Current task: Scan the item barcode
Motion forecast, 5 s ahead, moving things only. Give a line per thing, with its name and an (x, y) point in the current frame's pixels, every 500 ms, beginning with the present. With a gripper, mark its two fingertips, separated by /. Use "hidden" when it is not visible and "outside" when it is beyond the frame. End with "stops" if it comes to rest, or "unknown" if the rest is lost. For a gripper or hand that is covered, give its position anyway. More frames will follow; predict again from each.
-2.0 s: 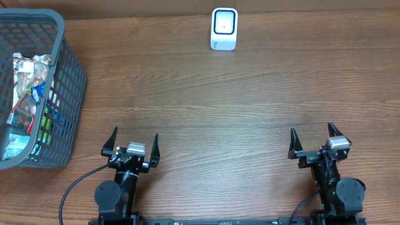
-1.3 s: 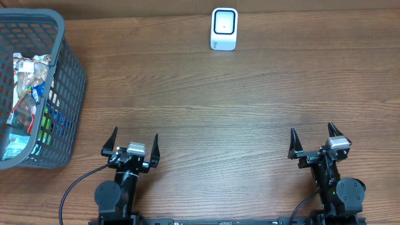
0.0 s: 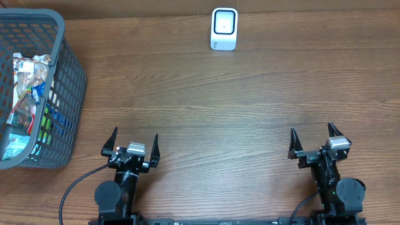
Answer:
robot's left gripper: (119, 128)/(153, 134) (119, 128)/(153, 134) (119, 129)/(153, 134) (119, 129)/(153, 134) (119, 128)/(153, 134) (124, 126)/(158, 134) (122, 124)/(158, 134) (122, 124)/(158, 134) (124, 105)/(159, 118) (124, 90)/(158, 104) (123, 89)/(158, 103)
robot's right gripper: (293, 128)/(327, 123) (293, 128)/(327, 123) (293, 128)/(327, 123) (293, 128)/(327, 123) (293, 128)/(327, 123) (289, 130)/(323, 123) (294, 128)/(331, 118) (295, 130)/(334, 117) (297, 133)/(337, 118) (295, 131)/(336, 115) (291, 113)/(329, 96)

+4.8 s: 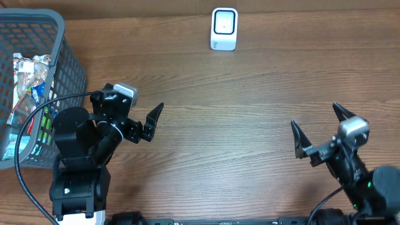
robot's left gripper: (123, 89)/(158, 103) (124, 90)/(158, 104) (131, 83)/(162, 93) (131, 82)/(157, 81) (22, 46)/(64, 25) outside outside/(7, 72) outside/(24, 84) (12, 114)/(36, 93) outside/(8, 89) (9, 118)/(27, 95)
robot's right gripper: (293, 121)/(331, 104) (288, 99)/(323, 83) (279, 93)/(311, 79) (275, 93)/(305, 78) (279, 89)/(309, 79) (279, 89)/(309, 82) (278, 93)/(308, 86) (278, 93)/(308, 86) (278, 93)/(308, 87) stops

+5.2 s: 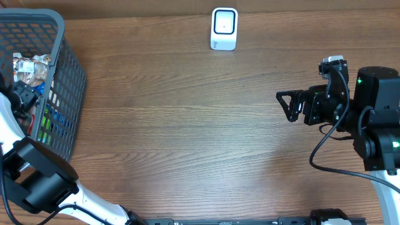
green snack bag: (30, 117) (30, 117) (34, 118) (34, 115) (41, 129) (42, 128) (42, 128) (42, 127) (5, 101) (109, 95) (142, 103)
robot's left gripper: (18, 120)/(34, 100) (30, 123)/(42, 107) (40, 118)/(40, 118) outside outside (20, 125)/(35, 104) (40, 134)/(51, 117) (44, 125)/(44, 125) outside (68, 44)/(68, 44) (146, 56)/(149, 55)

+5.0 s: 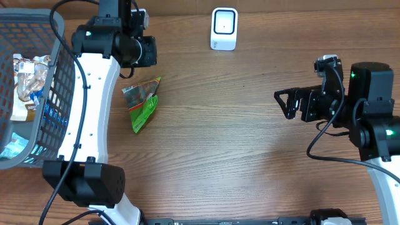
blue cookie packet: (48, 109) (48, 109) (48, 109) (48, 109) (48, 109) (44, 105) (22, 87) (125, 68) (160, 76) (170, 92) (172, 95)
robot's left gripper: (146, 56)/(149, 55) (23, 51)/(51, 33) outside/(15, 78) (36, 121)/(51, 104) (47, 120)/(58, 109) (52, 113)/(53, 112) outside (134, 52)/(135, 52) (171, 86)/(174, 86) (157, 61)/(177, 58) outside/(8, 37)

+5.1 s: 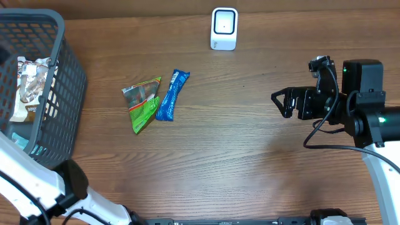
grey plastic basket: (38, 89) (37, 87) (36, 85) (36, 84) stops
robot's left gripper: outside outside/(9, 52) (20, 84)/(44, 67) (30, 90)/(55, 75) (35, 91)/(54, 79) (36, 92)/(57, 79) outside/(17, 52) outside/(21, 79) (1, 134)/(46, 114) outside outside/(4, 58)
robot's right gripper: (272, 97)/(300, 95) (272, 97)/(300, 95) (272, 98)/(300, 96) (272, 98)/(300, 96) (272, 98)/(300, 96) (272, 98)/(300, 97) (272, 98)/(300, 97) (272, 99)/(300, 98) (272, 97)/(300, 96) (271, 103)/(298, 103) (271, 105)/(298, 106)

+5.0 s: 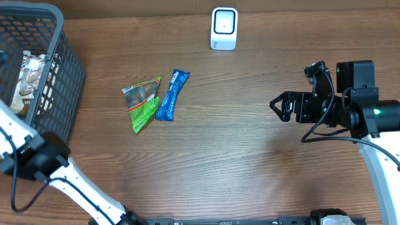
white and brown food pouch: (33, 83) (33, 83) (33, 83) (33, 83) (31, 80) (30, 76) (44, 83) (42, 84) (33, 68) (24, 53) (15, 38)
robot's left gripper: outside/(4, 58) (32, 88)/(51, 73) (41, 98)/(56, 86) (38, 96)/(52, 86) (50, 95)/(55, 91) (49, 83)/(49, 83) (36, 72)/(42, 67) (36, 87)/(59, 70) (50, 89)/(54, 86) (41, 78)/(42, 78) outside

